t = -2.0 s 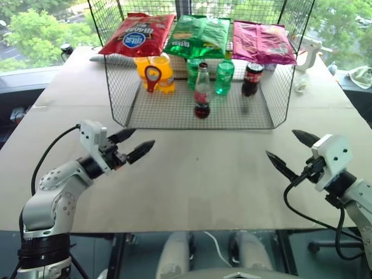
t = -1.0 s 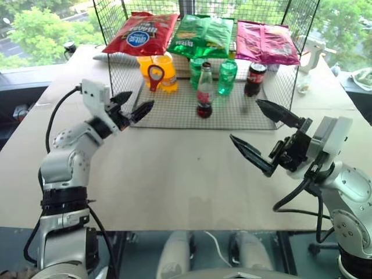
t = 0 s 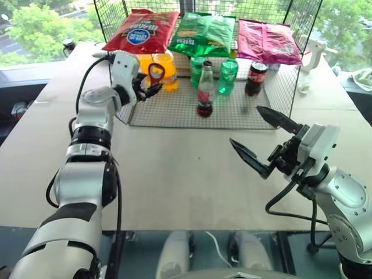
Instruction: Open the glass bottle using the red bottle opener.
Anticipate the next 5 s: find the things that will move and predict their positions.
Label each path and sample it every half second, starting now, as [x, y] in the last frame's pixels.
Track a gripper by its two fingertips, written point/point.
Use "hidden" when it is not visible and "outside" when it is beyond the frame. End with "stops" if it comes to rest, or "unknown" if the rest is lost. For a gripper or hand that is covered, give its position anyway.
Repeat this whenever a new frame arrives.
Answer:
red bottle opener: [155, 77] [153, 76] [151, 75] [166, 91] [189, 106] [192, 116] [194, 126] [194, 128] [194, 132] [194, 136] [195, 141]
left gripper: [147, 74]/[163, 84] [151, 75]/[161, 81] [153, 79]/[156, 82] [167, 97]/[170, 99] [191, 111]/[194, 113] [193, 122]/[196, 125] [196, 132]/[199, 135] [196, 134]/[198, 138] [196, 137]/[198, 140] [196, 138]/[197, 144] [198, 132]/[196, 146]
right gripper: [256, 106]/[229, 138] [256, 108]/[230, 138] [256, 109]/[230, 138] [242, 99]/[219, 120] [220, 114]/[202, 133] [211, 126]/[197, 143] [203, 134]/[194, 149] [202, 138]/[193, 152] [201, 142]/[193, 154] [199, 148]/[195, 154] [199, 153]/[196, 158]

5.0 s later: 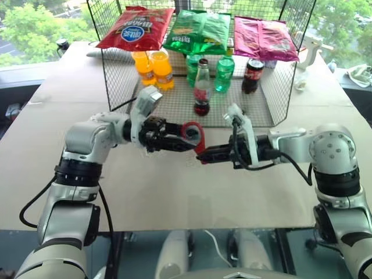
red bottle opener: [195, 141] [229, 133] [240, 131] [242, 132] [244, 133] [247, 131] [250, 126] [252, 123] [251, 122] [241, 120] [237, 118]
glass cola bottle: [203, 91] [203, 91] [203, 91] [206, 89] [209, 91] [211, 105] [213, 125] [214, 138] stops
red metal bottle cap: [205, 63] [208, 62] [208, 62] [209, 61] [210, 63] [211, 79] [215, 100] [217, 113] stops
left gripper: [198, 132]/[196, 146] [186, 101]/[200, 114] [197, 86]/[214, 97] [206, 82]/[223, 91] [206, 82]/[222, 90] [208, 95]/[223, 108] [213, 113]/[224, 133] [217, 122]/[226, 145] [217, 115]/[227, 136] [219, 116]/[226, 129] [219, 118]/[227, 134]
right gripper: [199, 153]/[196, 158] [228, 144]/[225, 147] [237, 143]/[234, 145] [239, 143]/[236, 146] [240, 145]/[237, 147] [244, 141]/[241, 144] [249, 135]/[246, 138] [252, 131]/[249, 134] [251, 129]/[248, 132] [245, 125]/[242, 128] [242, 121]/[239, 125]

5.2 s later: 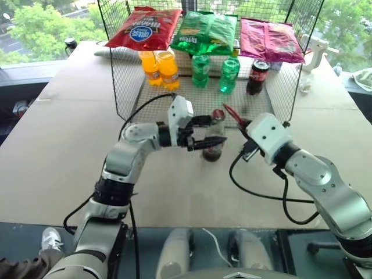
red bottle opener: [235, 117] [233, 117] [233, 117] [230, 117] [228, 116] [227, 115] [228, 115] [232, 113] [230, 112] [238, 106] [255, 96]
red metal bottle cap: [218, 113] [218, 113] [218, 113] [218, 113] [218, 113] [218, 113] [219, 114] [222, 114] [221, 113] [195, 134] [156, 169]
right gripper: [241, 120]/[238, 124] [239, 120]/[236, 124] [238, 119]/[236, 123] [237, 118]/[234, 121] [236, 116]/[233, 119] [237, 115]/[234, 118] [240, 112]/[237, 115] [246, 106]/[243, 109] [244, 102]/[241, 106] [249, 100]/[246, 104] [261, 98]/[258, 102]

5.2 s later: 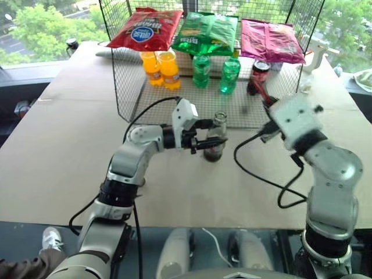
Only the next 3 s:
red bottle opener: [262, 92] [262, 123] [253, 150] [249, 161] stops
left gripper: [220, 123]/[228, 139] [219, 123]/[227, 139] [218, 124]/[227, 140] [209, 125]/[219, 142] [187, 129]/[198, 146] [165, 133]/[178, 151] [151, 137]/[165, 154]
right gripper: [266, 98]/[263, 101] [272, 128]/[262, 133] [270, 150]/[254, 157] [273, 155]/[252, 165] [283, 161]/[261, 175] [292, 166]/[270, 185] [301, 168]/[277, 188]

